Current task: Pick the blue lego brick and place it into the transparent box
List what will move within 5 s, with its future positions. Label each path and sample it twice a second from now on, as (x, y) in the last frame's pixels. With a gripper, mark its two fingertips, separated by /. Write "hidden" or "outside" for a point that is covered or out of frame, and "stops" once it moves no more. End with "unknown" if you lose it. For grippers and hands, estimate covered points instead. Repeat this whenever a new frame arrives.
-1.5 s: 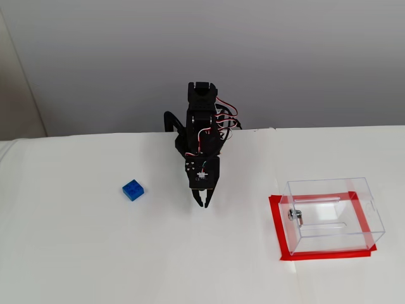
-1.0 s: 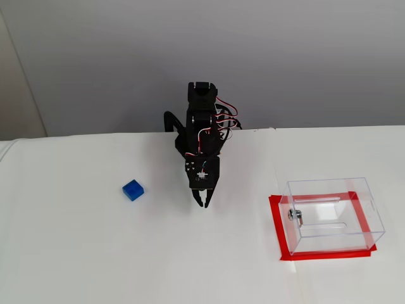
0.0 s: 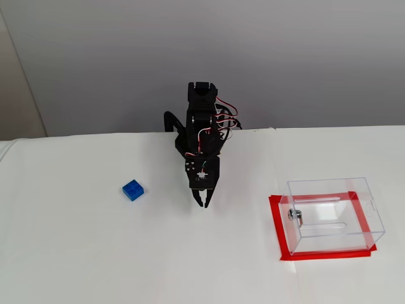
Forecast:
black robot gripper: (202, 206)/(206, 207) (202, 206)/(206, 207) (202, 206)/(206, 207) (202, 206)/(206, 207) (202, 206)/(206, 207) (202, 206)/(206, 207) (202, 206)/(206, 207) (208, 206)/(212, 207) (207, 200)/(211, 201) (187, 191)/(191, 193) (159, 174)/(163, 177)

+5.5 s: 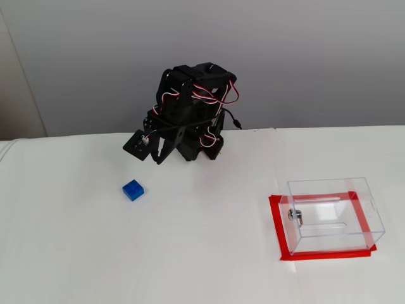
black robot gripper: (156, 161)/(158, 164) (144, 161)/(148, 164) (131, 164)/(137, 168) (115, 166)/(130, 174) (115, 174)/(129, 183) (121, 181)/(136, 189) (123, 183)/(139, 191) (125, 184)/(140, 193) (126, 185)/(141, 194) (127, 187)/(142, 195) (127, 189)/(142, 197)

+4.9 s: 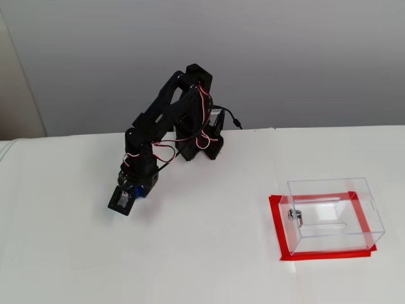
blue lego brick: (135, 189) (128, 191) (120, 193) (117, 183) (137, 175) (218, 177) (279, 180) (318, 185) (334, 189) (331, 201) (315, 239)
black robot gripper: (128, 189)/(144, 196) (120, 189)/(137, 197) (112, 189)/(129, 198) (106, 180)/(125, 191) (122, 175)/(145, 186) (205, 183)/(224, 180) (269, 191)/(283, 180) (312, 197)/(320, 185) (330, 201)/(335, 188) (330, 205)/(336, 189) (327, 210)/(336, 189)

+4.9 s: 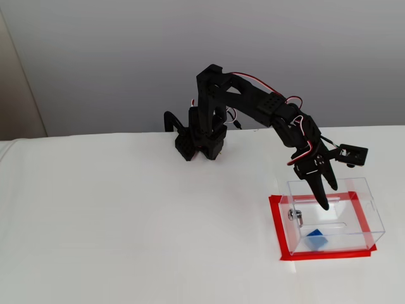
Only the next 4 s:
black robot gripper: (327, 210)/(336, 189) (327, 210)/(336, 189) (334, 189)/(338, 182) (301, 176)/(306, 174) (240, 172)/(245, 172) (213, 188)/(218, 188) (206, 198)/(210, 199) (205, 203)/(209, 203) (204, 207)/(208, 208)

